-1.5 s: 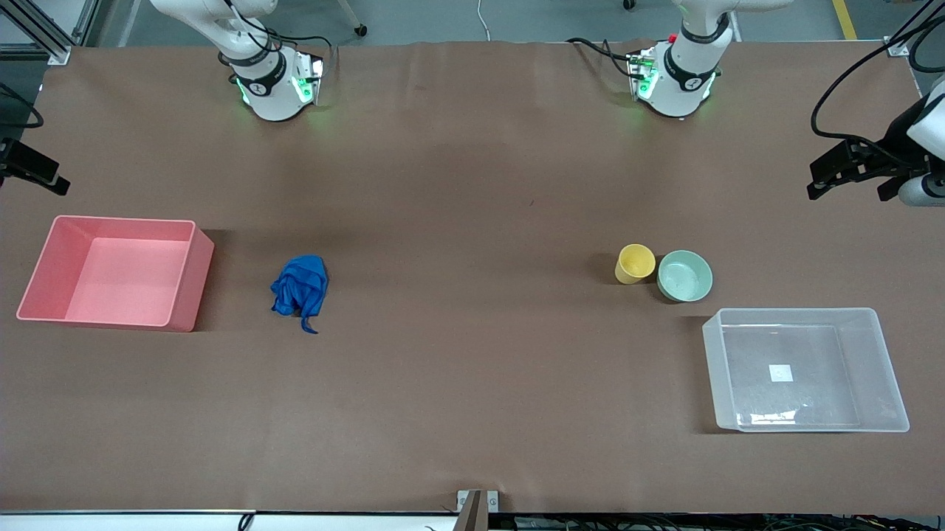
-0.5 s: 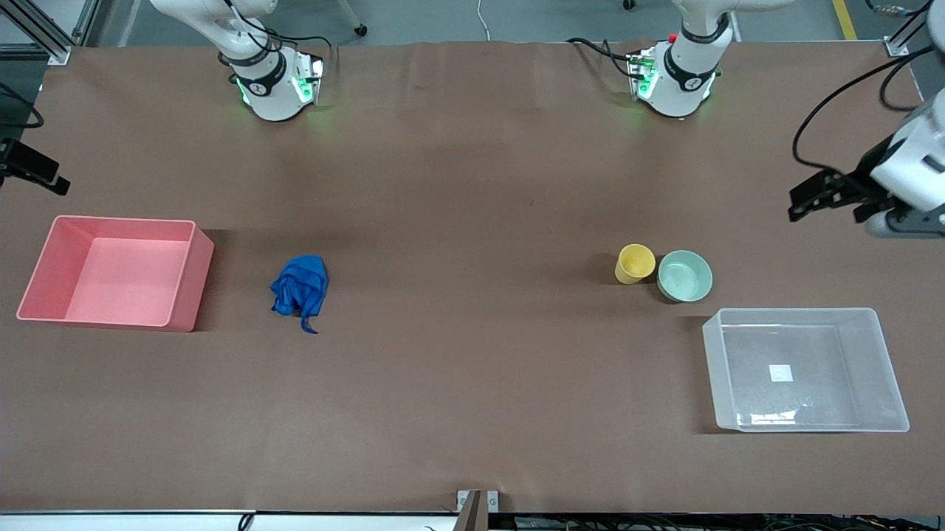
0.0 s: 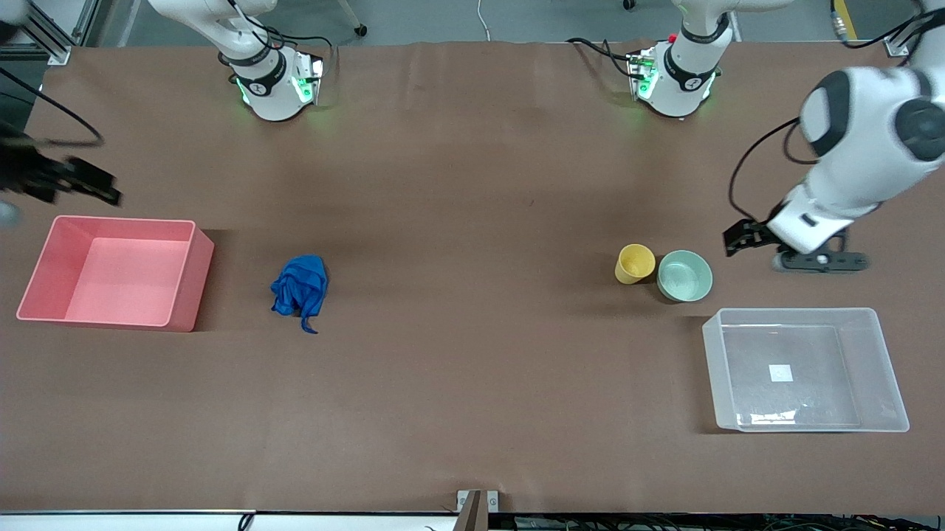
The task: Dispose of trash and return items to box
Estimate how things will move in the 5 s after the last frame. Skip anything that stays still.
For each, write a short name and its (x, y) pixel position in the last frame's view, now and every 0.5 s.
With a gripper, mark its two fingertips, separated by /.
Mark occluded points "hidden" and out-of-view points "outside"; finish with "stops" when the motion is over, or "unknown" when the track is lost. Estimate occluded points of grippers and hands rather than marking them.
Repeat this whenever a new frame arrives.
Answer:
blue crumpled cloth: (300, 289) (300, 289) (300, 289) (268, 279) (212, 262) (157, 245) (95, 238) (129, 267) (143, 274) stops
mint green bowl: (684, 276) (684, 276) (684, 276) (702, 283) (734, 295) (766, 307) (780, 354) (768, 366) stops
robot's left gripper: (730, 252)/(777, 254) (687, 262)/(726, 263) (680, 274)/(714, 275) (692, 279)/(704, 279) (723, 263)/(725, 263) (787, 297)/(789, 297) (803, 362)/(805, 362) (788, 369)/(791, 369) (803, 379)/(832, 378) (755, 317)/(803, 323) (671, 260)/(712, 271)
robot's right gripper: (56, 197)/(115, 199) (222, 272)/(268, 271) (269, 297)/(309, 296) (282, 294)/(312, 294) (288, 289)/(293, 289) (162, 257)/(168, 257) (77, 250)/(84, 250) (116, 273)/(125, 273) (93, 271)/(130, 271) (19, 218)/(71, 226) (2, 177)/(59, 187)

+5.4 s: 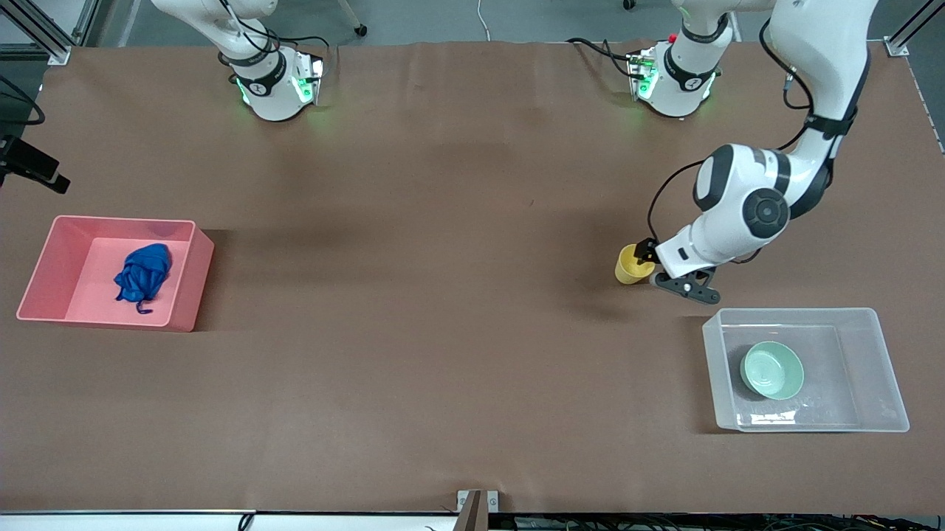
yellow cup: (635, 264) (635, 264) (649, 270) (715, 304) (781, 338) (792, 353) (786, 361) stops
robot's left gripper: (640, 261)/(675, 273) (642, 267)/(654, 270) (665, 276)/(666, 276) (770, 319)/(772, 320) (815, 347)/(817, 347) (806, 354)/(808, 354) (804, 361)/(834, 363) (816, 339)/(870, 343) (833, 268)/(892, 271) (868, 210)/(935, 210) (839, 198)/(903, 199)

